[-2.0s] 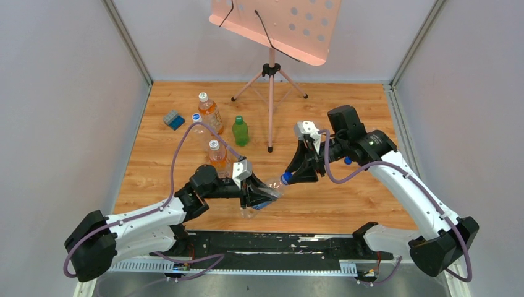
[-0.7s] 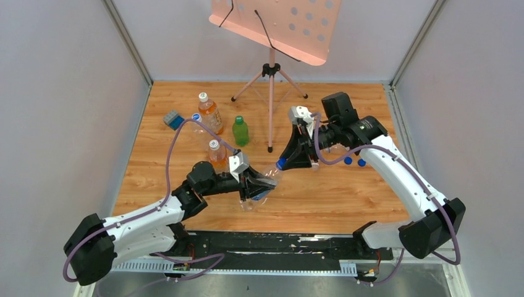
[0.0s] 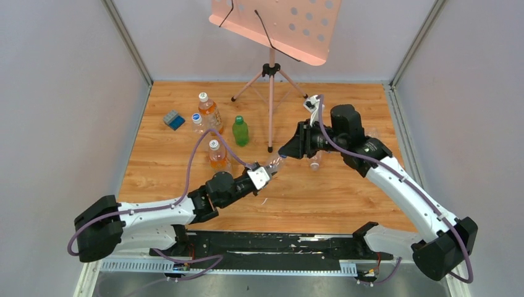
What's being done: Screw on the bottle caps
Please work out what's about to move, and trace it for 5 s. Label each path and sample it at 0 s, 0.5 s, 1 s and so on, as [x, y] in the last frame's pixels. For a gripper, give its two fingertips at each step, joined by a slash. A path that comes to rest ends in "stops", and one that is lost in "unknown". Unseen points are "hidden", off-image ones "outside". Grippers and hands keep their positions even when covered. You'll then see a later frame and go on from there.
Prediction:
clear bottle with blue label: [269, 170] [269, 171] [265, 166] [271, 175] [274, 180] [275, 181] [273, 173] [276, 163] [268, 158] [263, 169] [263, 186]
blue bottle cap: [282, 154] hidden [278, 144] [287, 156] [292, 162] [294, 164] [291, 155] [289, 144] [284, 139] [284, 153] [288, 174]
robot's left gripper: [275, 167]/[277, 171] [280, 159]/[283, 163] [273, 163]/[275, 167] [282, 177]/[283, 182] [286, 179]/[287, 184] [288, 180]/[288, 185] [286, 174]/[287, 178] [279, 155]/[282, 159] [277, 148]/[281, 152] [270, 172]/[271, 177] [272, 188]/[271, 193]
robot's right gripper: [278, 152]/[283, 150] [275, 152]/[288, 147] [290, 150]/[299, 132] [299, 166]/[295, 145] [299, 169]/[292, 151] [298, 168]/[292, 153] [294, 161]/[291, 153] [286, 144]/[289, 141] [287, 162]/[297, 146] [299, 185]/[300, 158] [297, 184]/[294, 162]

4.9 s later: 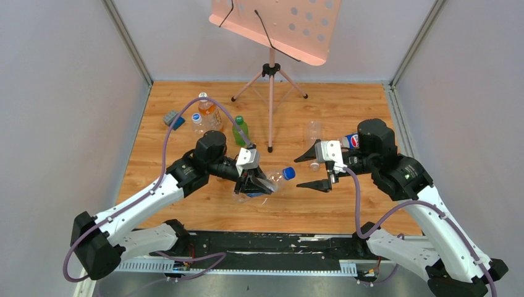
blue bottle cap: [288, 173] [289, 176] [289, 178] [287, 171] [287, 171] [291, 180] [293, 186] [293, 185] [286, 180] [290, 183] [294, 186]
robot's left gripper: [272, 187]/[271, 192] [272, 190]/[271, 195] [272, 191]/[270, 195] [268, 180]/[269, 185] [267, 177]/[268, 182] [273, 192]/[273, 197] [274, 195]/[273, 200] [274, 194]/[273, 199] [267, 184]/[267, 189] [268, 183]/[269, 188] [275, 194]/[275, 199]
robot's right gripper: [297, 184]/[294, 162] [294, 187]/[291, 169] [291, 182]/[289, 172] [285, 172]/[289, 170] [298, 183]/[302, 165] [300, 191]/[298, 169] [297, 194]/[294, 176] [294, 191]/[292, 181] [285, 181]/[289, 180] [298, 188]/[299, 169] [297, 192]/[295, 175]

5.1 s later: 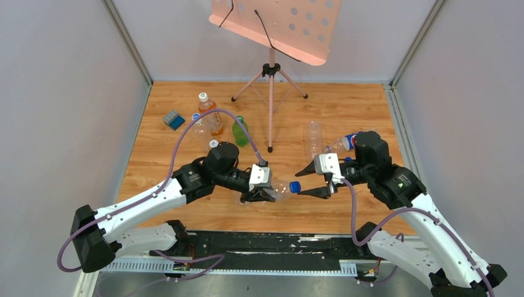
clear bottle with blue label: [268, 192] [267, 192] [272, 187] [271, 190] [269, 193] [269, 193] [271, 181] [273, 166] [274, 161] [270, 149] [260, 145]
blue bottle cap: [295, 187] [293, 187] [296, 181] [295, 183] [295, 186] [294, 186] [293, 170] [291, 149] [289, 142] [281, 128] [262, 125]
robot's left gripper: [275, 195]/[275, 200] [274, 196]/[274, 201] [276, 186]/[277, 191] [272, 176]/[274, 181] [275, 194]/[275, 199] [277, 196]/[277, 201] [280, 182]/[280, 187] [283, 164]/[285, 168] [285, 162]/[287, 166] [260, 144]/[276, 166] [206, 123]/[231, 140]
robot's right gripper: [297, 192]/[295, 176] [293, 191]/[292, 181] [285, 172]/[289, 172] [296, 176]/[302, 159] [296, 190]/[295, 170] [294, 193]/[292, 182] [291, 176]/[294, 168] [286, 158]/[296, 148] [284, 144]/[287, 141] [277, 128]/[282, 125] [256, 127]/[261, 123]

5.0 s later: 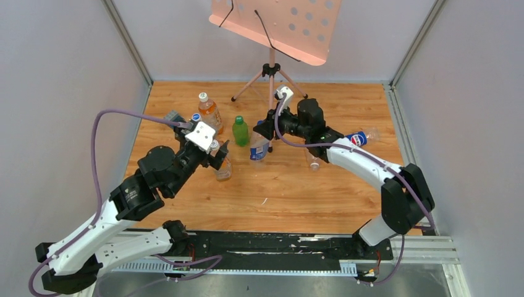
clear bottle with blue label: [259, 145] [249, 144] stops
blue bottle cap: [260, 126] [247, 126] stops
clear Pepsi bottle: [353, 141] [353, 141] [353, 141] [353, 141] [353, 141] [353, 141] [353, 141] [353, 141] [354, 136] [312, 165] [289, 200]
robot's left gripper: [204, 123]/[229, 140] [192, 130]/[218, 143] [186, 126]/[214, 138] [188, 125]/[215, 138] [197, 127]/[223, 142] [225, 139]/[244, 158] [226, 142]/[245, 161] [228, 143]/[246, 162] [231, 147]/[247, 168] [227, 148]/[243, 170] [222, 150]/[238, 173]
robot's right gripper: [255, 127]/[260, 123] [243, 128]/[247, 123] [240, 132]/[246, 124] [238, 136]/[248, 121] [252, 127]/[270, 113] [314, 123]/[337, 130] [352, 132]/[364, 152] [349, 132]/[358, 149] [352, 129]/[360, 140] [302, 153]/[317, 151] [281, 204]/[285, 190]

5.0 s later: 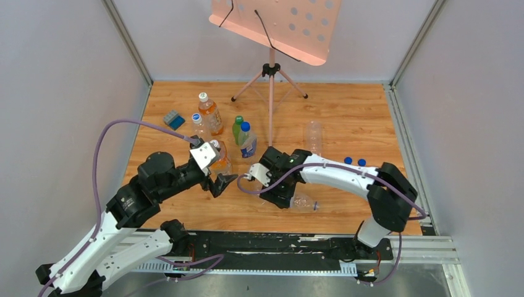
clear Pepsi bottle: [287, 203] [287, 205] [287, 204] [287, 204] [287, 203] [286, 200] [284, 196] [280, 191] stops
robot's left gripper: [222, 151]/[238, 174] [225, 156]/[239, 180] [245, 151]/[256, 176] [277, 175]/[278, 200] [297, 190]/[293, 212] [294, 196]/[289, 215] [288, 195]/[288, 208] [282, 185]/[286, 196] [286, 186]/[290, 195] stops
robot's right gripper: [281, 207]/[285, 192] [280, 215]/[284, 192] [289, 177]/[310, 162] [316, 159]/[342, 163] [331, 156]/[355, 163] [332, 158]/[356, 166] [328, 159]/[355, 161] [339, 145]/[365, 153] [346, 148]/[364, 157] [346, 158]/[356, 164] [345, 157]/[354, 162]

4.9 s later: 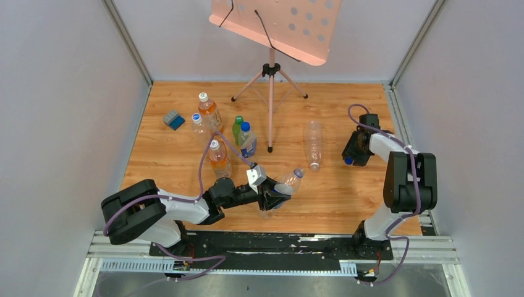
clear Pepsi bottle: [280, 191] [279, 193] [279, 194] [279, 193] [280, 192] [279, 194] [275, 198] [270, 198] [268, 198] [265, 195] [265, 187]
blue bottle cap: [348, 161] [348, 161] [346, 159] [338, 153] hidden [300, 182] [296, 187] [290, 181] [286, 178] [281, 174] [280, 168]
robot's left gripper: [288, 187]/[291, 196] [288, 189]/[291, 198] [287, 190]/[290, 199] [286, 190]/[289, 199] [289, 189]/[291, 200] [289, 189]/[291, 200] [284, 192]/[286, 203] [279, 191]/[280, 201] [275, 191]/[276, 200] [274, 186]/[276, 195] [272, 176]/[276, 184]
robot's right gripper: [345, 158]/[354, 163] [345, 157]/[353, 161] [343, 159]/[350, 161] [332, 148]/[340, 149] [313, 161]/[318, 157] [302, 181]/[305, 176] [296, 188]/[298, 182] [290, 183]/[291, 176] [286, 181]/[285, 173] [280, 175]/[281, 168] [277, 164]/[282, 160]

